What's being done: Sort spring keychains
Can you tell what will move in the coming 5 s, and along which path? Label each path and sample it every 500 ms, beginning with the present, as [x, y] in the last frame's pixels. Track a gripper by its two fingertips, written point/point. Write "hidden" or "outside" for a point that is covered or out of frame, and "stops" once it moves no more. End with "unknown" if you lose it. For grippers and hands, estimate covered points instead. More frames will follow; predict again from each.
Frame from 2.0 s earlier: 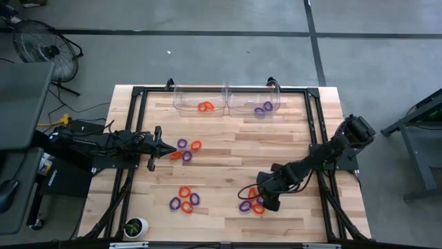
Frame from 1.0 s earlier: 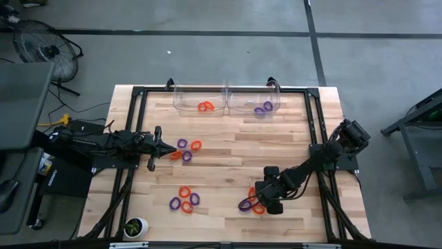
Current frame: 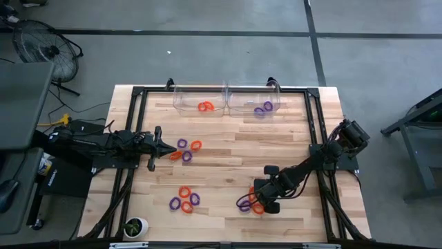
purple spring keychain: hidden hidden [257, 163] [253, 127] [251, 106] hidden hidden hidden [252, 111] stops
robot's right gripper: [265, 193]/[265, 193] [264, 186]/[264, 186] [259, 164]/[259, 164] [250, 126]/[250, 126] [259, 103]/[259, 103] [258, 104]/[261, 103] [257, 104]/[262, 102] [249, 114]/[254, 110] [254, 154]/[254, 148] [265, 188]/[260, 182] [262, 199]/[256, 194]

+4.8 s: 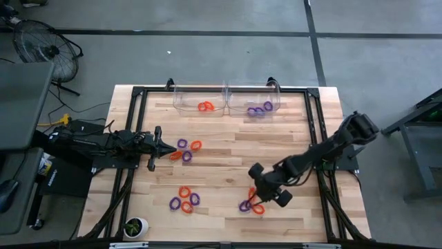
orange spring keychain: [252, 194] hidden hidden hidden hidden hidden [244, 165] [228, 133] [209, 106] [208, 101] [214, 107]
robot's right gripper: [263, 196]/[258, 191] [260, 200]/[254, 196] [259, 200]/[253, 196] [261, 198]/[258, 194] [261, 195]/[260, 195] [258, 192]/[258, 191] [249, 175]/[249, 175] [228, 136]/[228, 136] [209, 107]/[209, 107] [206, 98]/[206, 97] [205, 97]/[209, 94]

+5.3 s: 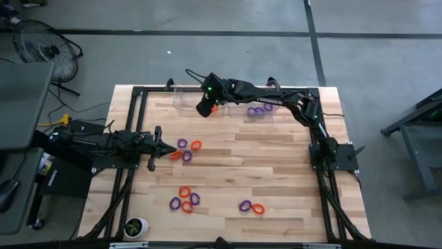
purple spring keychain: [245, 205] [245, 205] [245, 205] [245, 205] [245, 205] [245, 205] [245, 205] [245, 205] [243, 201] [240, 197] [236, 183]
robot's right gripper: [203, 102]/[207, 97] [213, 134]/[214, 128] [232, 165]/[230, 158] [248, 192]/[245, 185] [247, 201]/[244, 194] [247, 206]/[243, 200] [246, 205]/[243, 198] [247, 204]/[245, 199] [247, 203]/[247, 202] [245, 197]/[244, 197] [238, 180]/[238, 180]

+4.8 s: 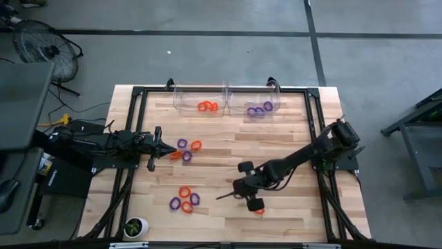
purple spring keychain: [239, 194] [234, 160] [238, 122] [244, 103] hidden [264, 107] hidden hidden [264, 107] stops
robot's right gripper: [241, 191]/[241, 191] [236, 159]/[236, 159] [241, 119]/[241, 119] [256, 97]/[256, 97] [263, 99]/[264, 99] [261, 101]/[266, 100] [249, 113]/[254, 109] [249, 152]/[251, 147] [260, 184]/[261, 177] [263, 206]/[263, 198] [260, 210]/[260, 203]

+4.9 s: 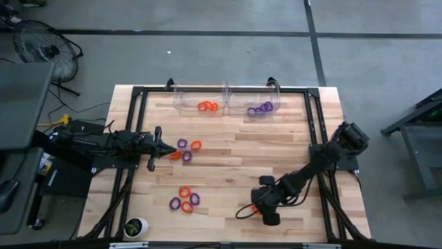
orange spring keychain: [258, 209] [258, 209] hidden hidden hidden hidden hidden [221, 154] [216, 119] [213, 95] [212, 89]
robot's right gripper: [261, 210]/[260, 203] [259, 208]/[258, 201] [257, 206]/[258, 200] [258, 204]/[258, 200] [258, 201]/[258, 201] [249, 195]/[249, 195] [233, 183]/[233, 183] [216, 151]/[216, 151] [211, 115]/[211, 115] [218, 87]/[218, 87] [212, 88]/[212, 88]

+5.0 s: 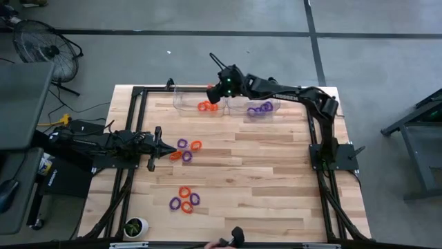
orange spring keychain: [212, 89] [211, 90] [211, 91] [209, 101] [209, 106] stops
robot's right gripper: [212, 88]/[212, 88] [211, 90]/[211, 90] [211, 89]/[211, 89] [209, 91]/[213, 89] [207, 106]/[209, 104] [222, 133]/[222, 133] [252, 145]/[252, 145] [270, 153]/[270, 153] [274, 154]/[274, 154] [275, 151]/[275, 151] [277, 148]/[277, 148]

